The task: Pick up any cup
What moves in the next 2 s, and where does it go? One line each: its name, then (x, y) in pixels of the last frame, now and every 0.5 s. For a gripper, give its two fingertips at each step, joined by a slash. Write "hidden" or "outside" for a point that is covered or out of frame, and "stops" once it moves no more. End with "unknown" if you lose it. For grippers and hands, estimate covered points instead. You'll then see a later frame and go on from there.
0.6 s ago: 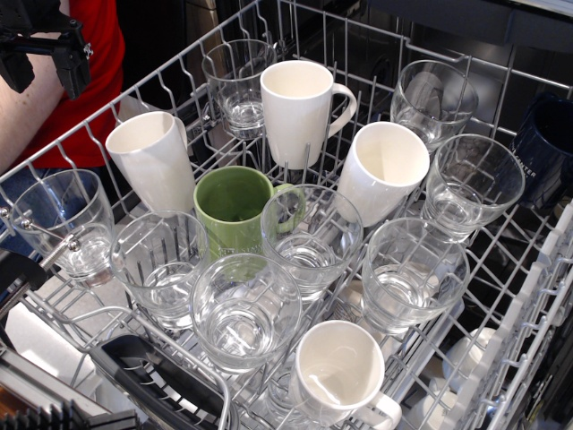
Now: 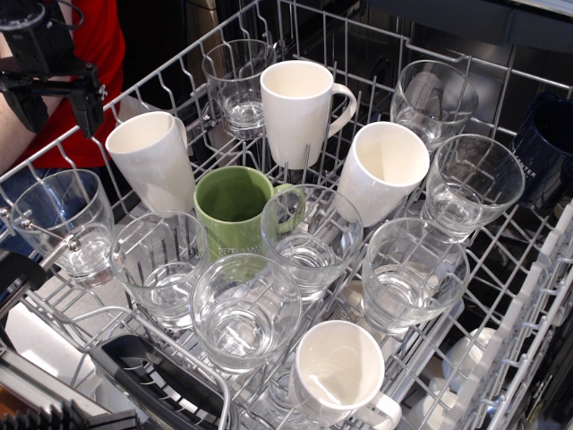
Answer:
black robot gripper: (36, 132)/(90, 137) (66, 156)/(117, 161) (64, 179)/(117, 184) (65, 199)/(111, 203) (78, 211)/(107, 215)

